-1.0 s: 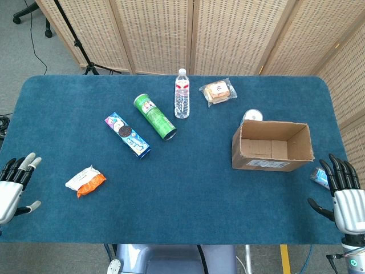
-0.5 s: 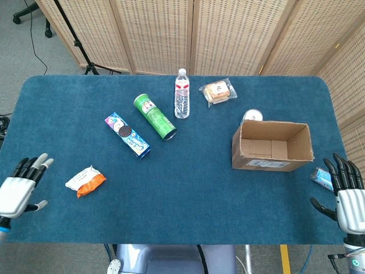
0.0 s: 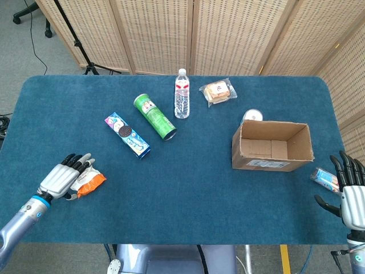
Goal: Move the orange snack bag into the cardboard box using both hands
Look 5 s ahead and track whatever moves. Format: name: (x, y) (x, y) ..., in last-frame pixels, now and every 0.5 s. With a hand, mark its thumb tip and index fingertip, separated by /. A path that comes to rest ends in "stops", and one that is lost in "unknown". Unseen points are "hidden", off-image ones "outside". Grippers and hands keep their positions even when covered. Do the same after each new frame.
orange and white snack bag: (86, 182) (85, 185) (121, 180) (193, 196) (204, 196) (204, 196) (204, 196) (204, 196) hidden hidden hidden
left robot hand: (76, 196)/(94, 160) (78, 196)/(90, 175) (112, 188)/(127, 172) (194, 200)/(205, 188) (213, 196)/(230, 186) (105, 165)/(125, 132) (31, 187)/(25, 139) (24, 189)/(17, 141) (24, 190)/(16, 142) (25, 190)/(18, 142) (26, 190)/(20, 142)
right robot hand: (315, 196)/(331, 156) (317, 195)/(332, 155) (319, 194)/(338, 154) (326, 191)/(347, 151) (327, 192)/(348, 151) (311, 195)/(319, 155) (273, 205)/(257, 174) (217, 208)/(200, 191) (199, 206)/(181, 193) (196, 203)/(183, 192) (199, 201)/(190, 191)

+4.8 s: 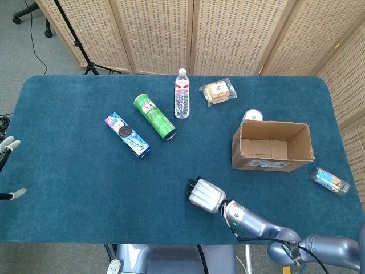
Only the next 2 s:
orange and white snack bag: hidden (205, 193) (248, 142) (265, 142) (250, 152)
right robot hand: (197, 202)/(189, 193) (203, 200)/(192, 188) (250, 151)/(236, 131) (266, 150)/(257, 130) (267, 145)/(255, 109)

